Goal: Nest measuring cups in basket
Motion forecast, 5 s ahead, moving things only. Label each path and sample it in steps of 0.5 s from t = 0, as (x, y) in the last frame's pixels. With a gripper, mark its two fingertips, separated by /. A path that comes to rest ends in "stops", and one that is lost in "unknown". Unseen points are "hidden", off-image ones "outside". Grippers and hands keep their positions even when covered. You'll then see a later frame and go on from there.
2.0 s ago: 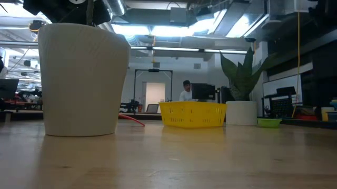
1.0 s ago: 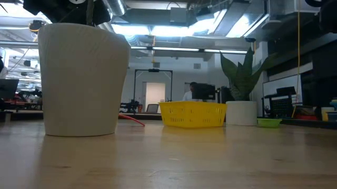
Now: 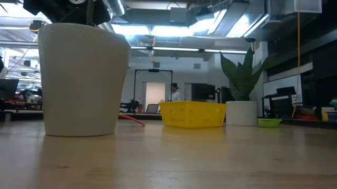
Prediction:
robot's left gripper: (116, 65)/(111, 60) (116, 65)/(111, 60) (116, 65)/(111, 60) (116, 65)/(111, 60) (125, 57)/(122, 53) (124, 76)/(128, 70) (119, 103)/(123, 99) (109, 110)/(112, 107) (107, 111)/(109, 110) (104, 122)/(105, 123) (109, 121)/(110, 122)
robot's right gripper: outside outside outside outside outside (320, 67)/(318, 71) (280, 65)/(275, 69) (284, 83)/(279, 86) (284, 84)/(279, 86) (282, 80)/(277, 83) (277, 72)/(272, 76)

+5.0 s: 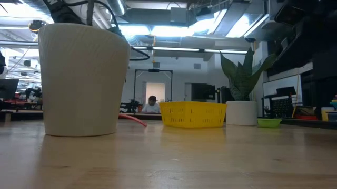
red measuring cup: (114, 120) (118, 118) (128, 108) (141, 89) (153, 70) (161, 59) (163, 55) (164, 58) (166, 61) (165, 60) (164, 59)
robot's left gripper: (109, 121)/(110, 122) (114, 120)/(114, 120) (125, 110)/(125, 110) (134, 97)/(134, 97) (154, 79)/(154, 79) (167, 62)/(167, 62) (167, 61)/(167, 61) (168, 62)/(167, 62) (168, 66)/(168, 66) (168, 64)/(168, 64) (167, 63)/(167, 63)
robot's right gripper: (277, 72)/(272, 76) (272, 62)/(267, 67) (261, 50)/(258, 56) (254, 44)/(252, 50) (228, 36)/(228, 42) (212, 42)/(212, 50) (195, 49)/(195, 58) (178, 43)/(178, 52) (179, 50)/(179, 61) (194, 65)/(194, 76) (189, 48)/(188, 60)

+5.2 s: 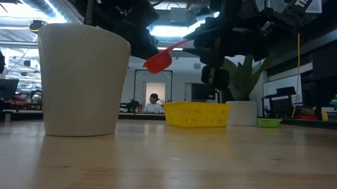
red measuring cup: (163, 58) (164, 58) (164, 58) (165, 63) (166, 70) (167, 74) (167, 72) (168, 73) (168, 73) (177, 58) (198, 20)
robot's left gripper: (167, 63)/(167, 63) (168, 62)/(167, 62) (167, 63)/(167, 63) (168, 65)/(167, 65) (161, 73)/(161, 74) (156, 74)/(158, 75) (158, 73)/(158, 73) (158, 73)/(159, 73) (159, 73)/(159, 73) (166, 68)/(166, 68) (184, 32)/(184, 31)
robot's right gripper: (182, 48)/(181, 59) (177, 41)/(175, 52) (177, 52)/(177, 53) (178, 61)/(178, 61) (173, 72)/(174, 73) (174, 79)/(174, 79) (173, 77)/(173, 78) (174, 79)/(174, 81) (177, 83)/(179, 90) (190, 64)/(190, 74) (242, 35)/(240, 45)

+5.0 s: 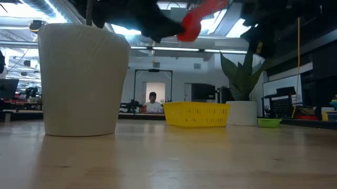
red measuring cup: (198, 20) (237, 2) (283, 13) (294, 36) (289, 49) (282, 61) (275, 72) (265, 82) (264, 83) (262, 84) (260, 87)
white textured plant pot: (83, 78) (85, 79) (111, 83) (117, 83) stops
robot's left gripper: (184, 32)/(184, 31) outside (268, 16)/(267, 15) (269, 45)/(269, 44) (258, 60)/(259, 60) (258, 60)/(259, 60) (252, 71)/(253, 71) (244, 78)/(246, 79) (242, 79)/(244, 79) (243, 78)/(244, 78) (241, 80)/(243, 80)
robot's right gripper: (242, 35)/(240, 45) (265, 0)/(260, 12) (272, 5)/(267, 17) (279, 18)/(275, 30) (275, 22)/(272, 33) (259, 22)/(257, 31) (255, 39)/(255, 45) (252, 70)/(252, 72) (247, 69)/(248, 70) (247, 71)/(247, 72) (245, 78)/(246, 77)

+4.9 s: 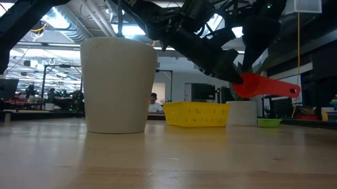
red measuring cup: (261, 86) (259, 87) (259, 88) (260, 87) (261, 86) (263, 84) (263, 84) (263, 84) (266, 84) (267, 86) (267, 89)
robot's left gripper: (241, 80)/(243, 80) (241, 81)/(242, 82) (241, 81)/(243, 81) (241, 82)/(242, 82) (242, 80)/(243, 80) (241, 81)/(242, 81) (241, 81)/(242, 81) (241, 82)/(242, 82) (245, 80)/(246, 80) (249, 77)/(250, 76) (249, 75)/(251, 74)
robot's right gripper: (244, 78)/(245, 77) (247, 78)/(247, 78) (247, 79)/(248, 78) (247, 79)/(247, 78) (267, 73)/(267, 72) (280, 67)/(282, 67) (254, 69)/(257, 70) (249, 79)/(252, 79) (249, 81)/(252, 81) (253, 84)/(255, 84) (254, 85)/(255, 85)

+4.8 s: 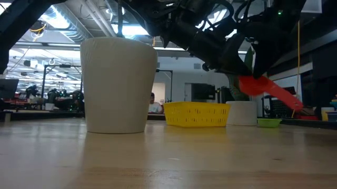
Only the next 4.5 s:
red measuring cup: (265, 89) (271, 88) (304, 64) (335, 42) hidden hidden hidden hidden hidden hidden
robot's right gripper: (254, 85)/(255, 85) (261, 87)/(261, 87) (285, 68)/(285, 68) outside outside outside outside outside outside outside

